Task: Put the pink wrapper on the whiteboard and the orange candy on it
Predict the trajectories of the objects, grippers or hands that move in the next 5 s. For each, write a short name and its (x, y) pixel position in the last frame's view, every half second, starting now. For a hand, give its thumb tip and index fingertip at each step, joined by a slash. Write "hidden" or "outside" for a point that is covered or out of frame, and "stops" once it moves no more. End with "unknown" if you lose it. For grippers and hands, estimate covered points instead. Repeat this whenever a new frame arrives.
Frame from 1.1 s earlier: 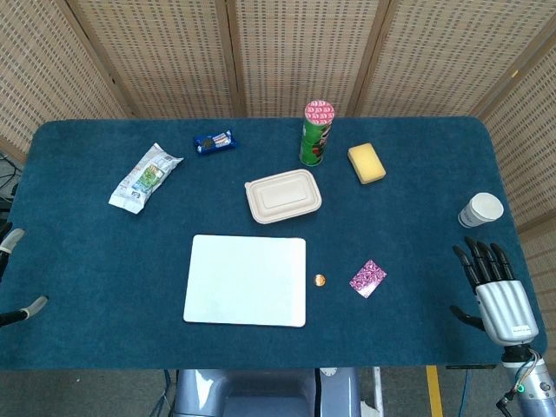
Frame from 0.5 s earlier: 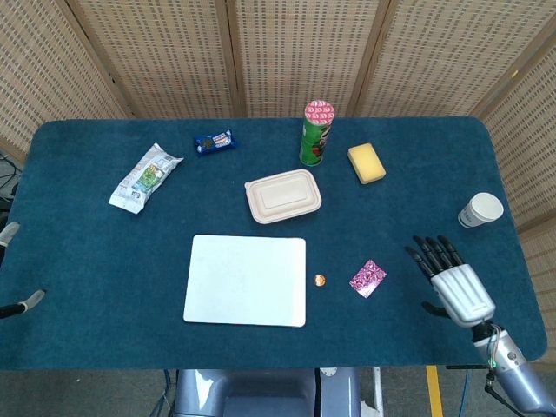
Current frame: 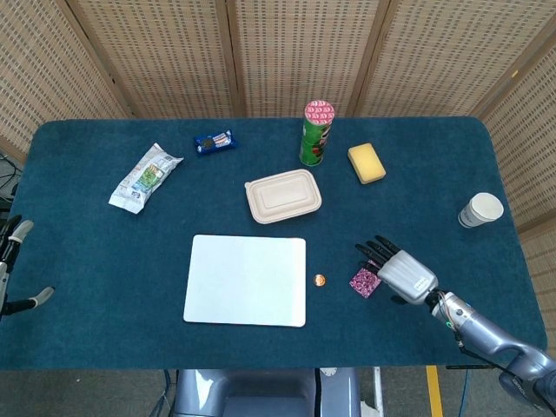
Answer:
pink patterned wrapper: (367, 278) (367, 278) (367, 278) (369, 280) (371, 284) (363, 281) (337, 276) (302, 276) (278, 276) (274, 276) (274, 276)
right robot hand: (391, 298)/(359, 262) (386, 293)/(356, 262) (380, 292)/(352, 265) (379, 293)/(354, 268) (378, 294)/(355, 270) (371, 292)/(348, 267) (346, 287)/(322, 262) (310, 285)/(286, 261) (287, 285)/(263, 261) (299, 285)/(273, 250) (316, 290)/(305, 260)

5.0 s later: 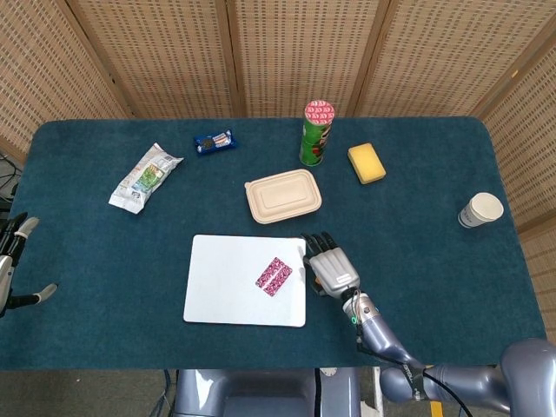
small round orange candy: (320, 280) hidden (320, 280) (320, 280) (319, 280) (317, 281) (303, 278) (285, 279) (277, 278) stops
right robot hand: (316, 290)/(305, 260) (319, 293)/(307, 266) (321, 292)/(309, 267) (325, 289)/(314, 267) (324, 288)/(314, 268) (321, 288)/(313, 270) (307, 285)/(299, 268) (289, 287)/(281, 268) (281, 286)/(272, 266) (279, 288)/(267, 261) (280, 290)/(263, 254)

